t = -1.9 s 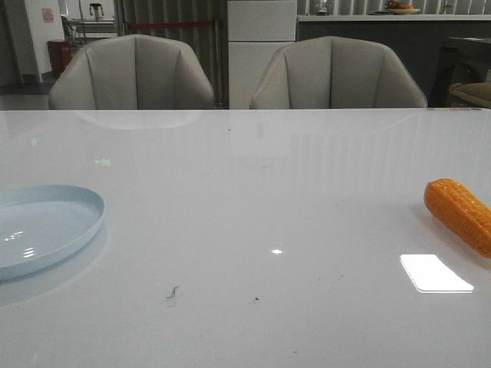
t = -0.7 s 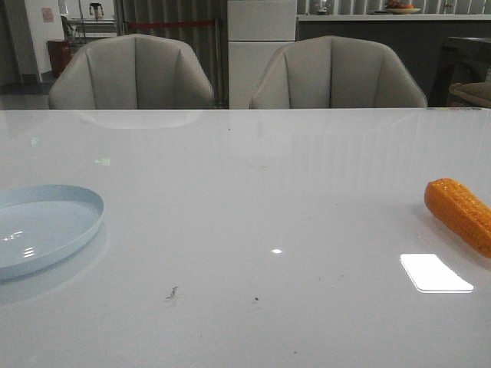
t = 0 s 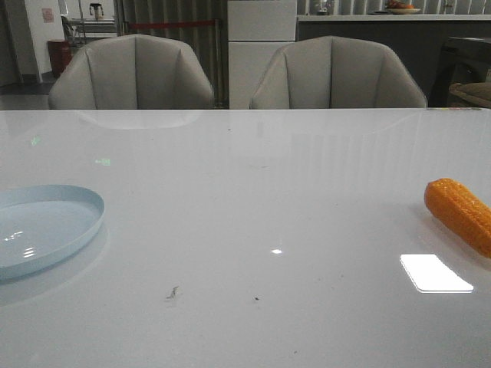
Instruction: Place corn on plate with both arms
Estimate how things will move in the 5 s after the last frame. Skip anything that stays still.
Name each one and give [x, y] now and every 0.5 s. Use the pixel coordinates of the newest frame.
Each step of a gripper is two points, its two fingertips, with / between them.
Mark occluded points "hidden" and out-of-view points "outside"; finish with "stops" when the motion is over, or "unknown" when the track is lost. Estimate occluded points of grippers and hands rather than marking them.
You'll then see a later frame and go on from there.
light blue plate: [11, 233] [11, 233] [11, 233] [11, 233] [11, 233] [11, 233] [6, 232] [36, 207] [121, 166] [210, 178] [234, 216]
robot's left gripper: outside outside outside outside outside outside outside outside [42, 150]/[50, 147] [162, 164]/[170, 161] [159, 232]/[176, 228]

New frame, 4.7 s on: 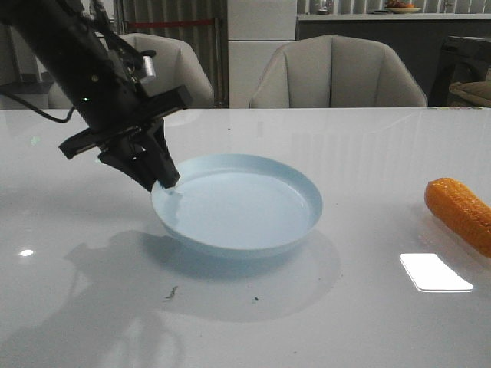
light blue plate: [236, 205] [233, 224] [231, 235] stops
orange corn cob: [466, 218] [466, 218] [466, 218] [466, 218] [466, 218] [466, 218] [466, 218] [466, 218] [466, 218] [454, 202] [439, 183]
robot's left gripper: [171, 201]/[179, 199] [152, 230]/[185, 222] [147, 103]/[180, 98] outside outside outside outside outside outside outside outside
robot's right gripper: outside outside outside outside outside outside [489, 104]/outside [444, 169]/outside [445, 210]/outside [434, 228]/[487, 232] [438, 234]/[481, 237]

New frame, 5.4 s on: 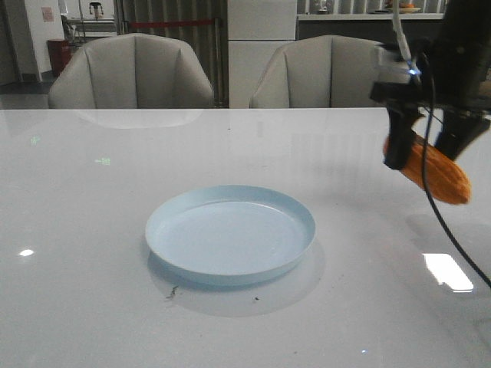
orange corn cob: [427, 167] [278, 122] [241, 194] [236, 208] [232, 221] stops
robot's right gripper: [388, 178]/[424, 182] [239, 136]/[274, 138] [201, 209]/[239, 209] [183, 166]/[226, 169] [210, 7]/[254, 15] outside outside outside outside outside outside

